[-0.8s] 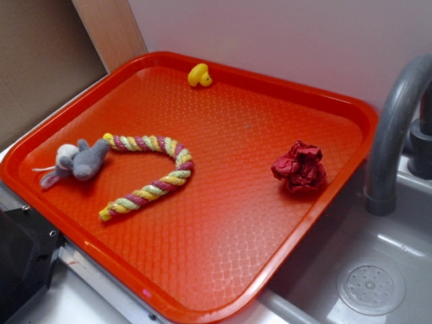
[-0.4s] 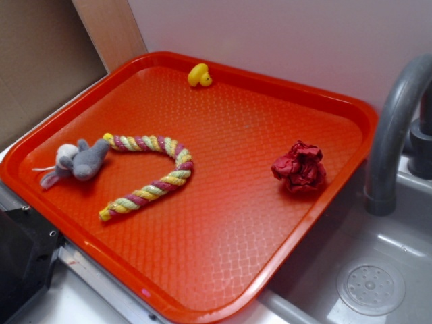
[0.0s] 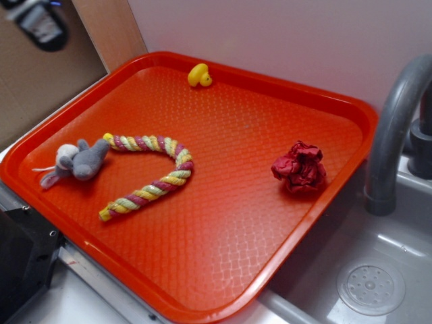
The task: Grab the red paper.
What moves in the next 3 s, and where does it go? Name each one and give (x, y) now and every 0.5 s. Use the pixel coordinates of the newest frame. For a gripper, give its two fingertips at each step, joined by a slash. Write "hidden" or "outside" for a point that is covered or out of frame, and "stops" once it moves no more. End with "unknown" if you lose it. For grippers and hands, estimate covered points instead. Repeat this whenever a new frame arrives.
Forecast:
crumpled red paper: (299, 167) (299, 167) (299, 167) (299, 168) (292, 160) stops
robot's right gripper: (52, 12)/(63, 31) (213, 25)/(199, 56) (293, 90)/(257, 124) (306, 137)/(273, 176) (305, 147)/(276, 186) (305, 158)/(278, 198) (303, 165)/(279, 202)

